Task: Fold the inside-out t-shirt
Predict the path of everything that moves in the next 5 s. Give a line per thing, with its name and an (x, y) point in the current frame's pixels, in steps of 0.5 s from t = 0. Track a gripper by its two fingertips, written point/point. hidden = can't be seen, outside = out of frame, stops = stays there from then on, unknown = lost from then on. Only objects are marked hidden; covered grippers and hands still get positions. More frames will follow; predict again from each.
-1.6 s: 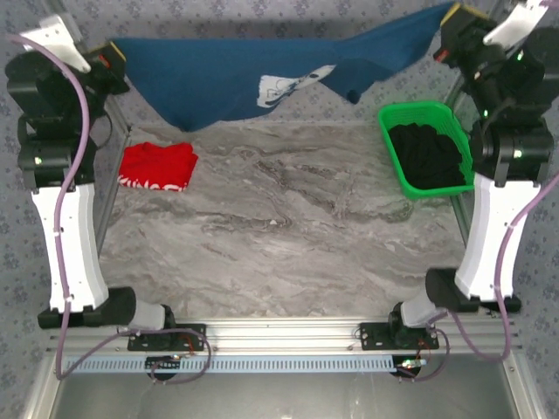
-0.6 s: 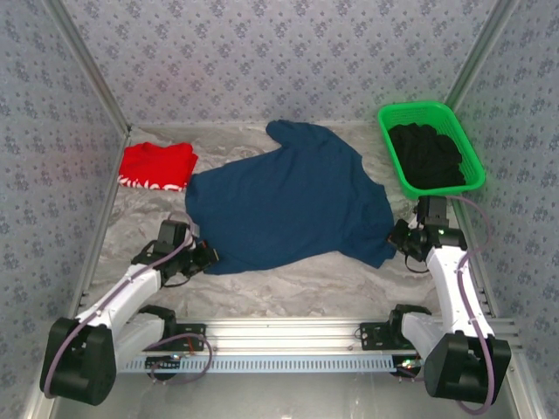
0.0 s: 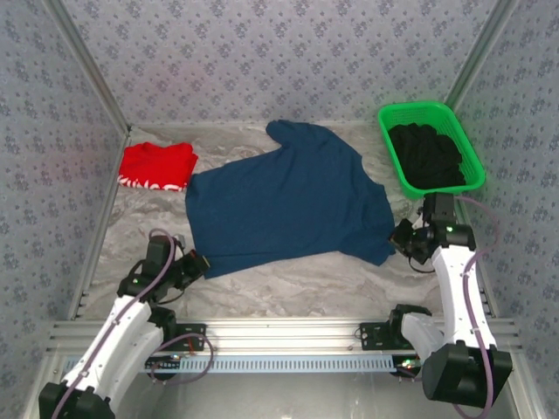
blue t-shirt: (293, 203) (297, 190) (301, 177) (295, 144) (287, 107) (288, 111) (298, 177) (293, 200) stops
robot's left gripper: (206, 265)/(206, 265) (202, 266)/(202, 266) (166, 154)/(166, 154) (128, 109)/(128, 109) (149, 76)/(149, 76) (139, 64)/(139, 64) (198, 225)/(198, 225) (202, 246)/(202, 246) (196, 245)/(196, 245) stops
robot's right gripper: (394, 243)/(394, 243) (388, 247)/(388, 247) (455, 151)/(456, 151) (528, 113)/(529, 113) (475, 31)/(476, 31) (453, 50)/(454, 50) (392, 239)/(392, 239) (396, 244)/(397, 246) (388, 242)/(391, 246) (375, 252)/(385, 258) (352, 271)/(363, 272)

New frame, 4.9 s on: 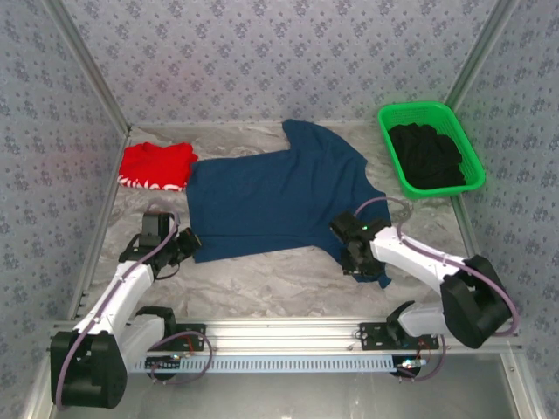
robot's left gripper: (196, 243)/(196, 243) (196, 243)/(196, 243) (196, 243)/(196, 243) (196, 244)/(196, 244) (196, 241)/(196, 241) (194, 261)/(197, 259) (188, 247)/(197, 240) (187, 237)/(195, 234) (189, 238)/(197, 235) (191, 239)/(194, 237) (192, 243)/(192, 243)
robot's right gripper: (352, 270)/(362, 271) (350, 275)/(357, 275) (336, 281)/(337, 281) (336, 269)/(348, 272) (373, 269)/(383, 275) (363, 230)/(374, 235) (319, 225)/(331, 225) (321, 227)/(332, 228) (322, 229)/(334, 230) stops

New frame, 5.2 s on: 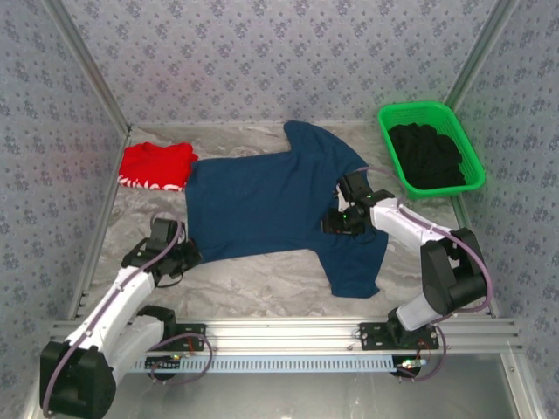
robot's left gripper: (196, 257)/(196, 257) (195, 278)/(195, 278) (188, 290)/(193, 285) (190, 239)/(205, 231) (202, 186)/(216, 180) (208, 174)/(221, 169) (219, 157)/(232, 152) (213, 168)/(228, 161) (253, 209)/(268, 207) (296, 232)/(309, 238) (298, 227)/(311, 233)
robot's right gripper: (326, 229)/(338, 230) (333, 228)/(345, 230) (339, 231)/(350, 233) (327, 212)/(341, 214) (330, 169)/(343, 173) (337, 165)/(348, 171) (346, 157)/(358, 164) (355, 209)/(370, 214) (366, 249)/(379, 255) (368, 232)/(381, 238) (385, 255)/(395, 261)

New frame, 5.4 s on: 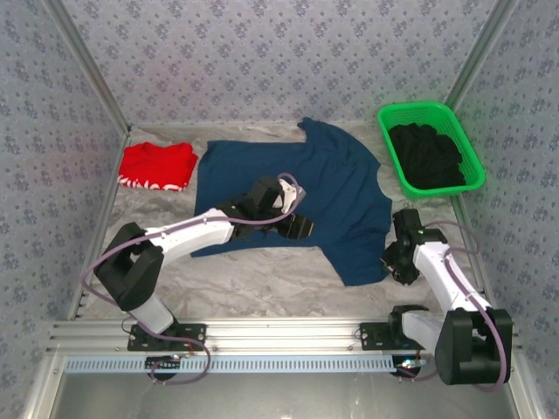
blue t-shirt: (299, 197) (299, 197) (299, 198) (299, 198) (299, 198) (299, 198) (298, 197) (296, 191) (293, 179) stops
robot's left gripper: (297, 221)/(310, 227) (296, 220)/(309, 227) (290, 217)/(304, 223) (214, 226)/(231, 222) (185, 255)/(201, 248) (191, 257)/(198, 255) (196, 254)/(196, 254) (194, 230)/(194, 230) (193, 189)/(193, 189) (199, 189)/(199, 189) (199, 187)/(199, 187)
robot's right gripper: (387, 268)/(396, 276) (381, 271)/(389, 278) (388, 276)/(389, 277) (386, 276)/(387, 276) (386, 272)/(386, 273) (386, 272)/(387, 272) (389, 266)/(390, 267) (378, 230)/(379, 231) (368, 158)/(369, 158) (364, 148)/(365, 149) (358, 146)/(359, 147)

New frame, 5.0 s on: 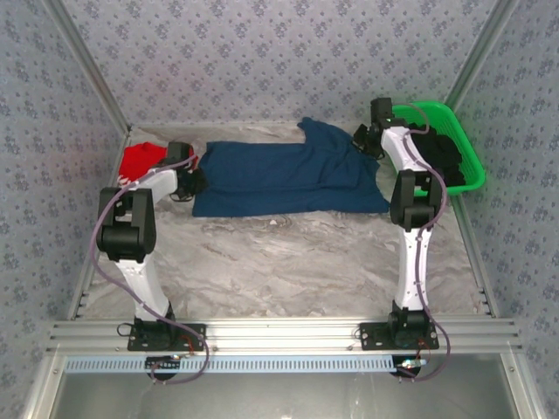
blue t-shirt: (293, 175) (293, 175) (293, 175) (293, 175) (293, 175) (295, 178) (297, 189) (299, 204) (300, 216) stops
robot's left gripper: (199, 187)/(199, 187) (190, 188)/(204, 181) (205, 191)/(220, 184) (203, 191)/(219, 183) (209, 198)/(225, 191) (209, 206)/(225, 199) (209, 230)/(224, 223) (200, 236)/(217, 227) (197, 217)/(215, 209) (202, 183)/(219, 175) (202, 182)/(220, 174)
robot's right gripper: (357, 146)/(359, 147) (353, 165)/(363, 170) (347, 180)/(355, 184) (339, 153)/(340, 153) (336, 161)/(345, 166) (365, 198)/(375, 202) (378, 229)/(388, 233) (371, 210)/(386, 216) (350, 179)/(362, 183) (337, 149)/(352, 153) (340, 152)/(347, 154)

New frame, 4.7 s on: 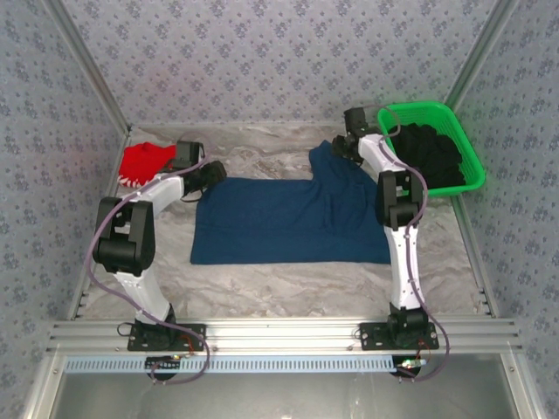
robot's left gripper: (202, 180)/(220, 172) (201, 183)/(219, 176) (199, 186)/(217, 178) (199, 188)/(217, 181) (199, 187)/(217, 179) (201, 186)/(218, 179) (205, 179)/(220, 174) (206, 177)/(208, 176) (208, 172)/(212, 170) (207, 176)/(218, 172) (214, 179)/(219, 178)
robot's right gripper: (337, 151)/(351, 155) (344, 152)/(346, 153) (359, 149)/(363, 150) (348, 135)/(359, 139) (341, 139)/(351, 143) (348, 142)/(348, 142) (351, 141)/(351, 142) stops

